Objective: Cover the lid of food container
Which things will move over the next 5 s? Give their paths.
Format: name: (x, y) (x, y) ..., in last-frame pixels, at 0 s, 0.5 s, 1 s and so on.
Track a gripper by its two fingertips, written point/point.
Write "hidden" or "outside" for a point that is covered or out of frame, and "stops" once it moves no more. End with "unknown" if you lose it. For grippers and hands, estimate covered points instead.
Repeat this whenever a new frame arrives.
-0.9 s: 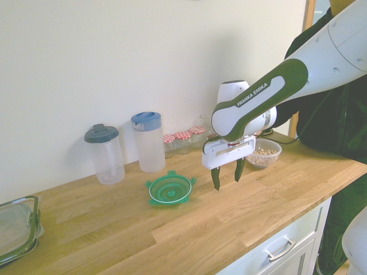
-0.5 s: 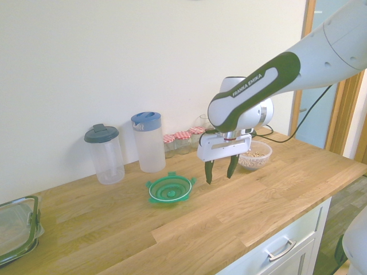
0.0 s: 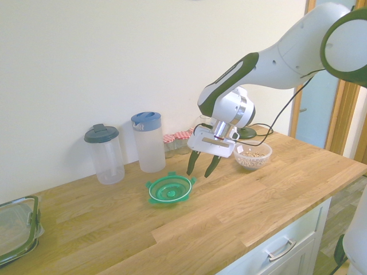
green round lid: (170, 190) (170, 190) (170, 190) (170, 190) (169, 190) (166, 190) (167, 178) (177, 154) (217, 120) (239, 108) (259, 111)
robot gripper: (189, 175)/(206, 176) (180, 177)/(196, 182) (175, 179)/(191, 184) (171, 180)/(187, 185) (171, 183)/(183, 186) (173, 185)/(179, 187) (175, 172)/(179, 172) (183, 145)/(187, 144) (217, 109)/(220, 107) (235, 99)/(238, 96) (252, 104)/(254, 101)

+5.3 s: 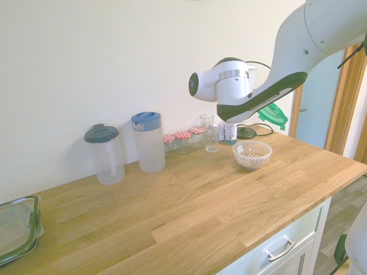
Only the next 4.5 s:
green round lid: (270, 112) (266, 120) (260, 128) (253, 132) (251, 134) (253, 137) (254, 139) (252, 142) (252, 146) (251, 148)
robot gripper: (261, 107)/(263, 104) (258, 117)/(259, 114) (252, 126)/(254, 123) (245, 131)/(246, 129) (244, 134)/(245, 131) (245, 136)/(246, 133) (246, 139)/(247, 136) (242, 148)/(247, 131) (233, 150)/(242, 130) (226, 143)/(236, 122)

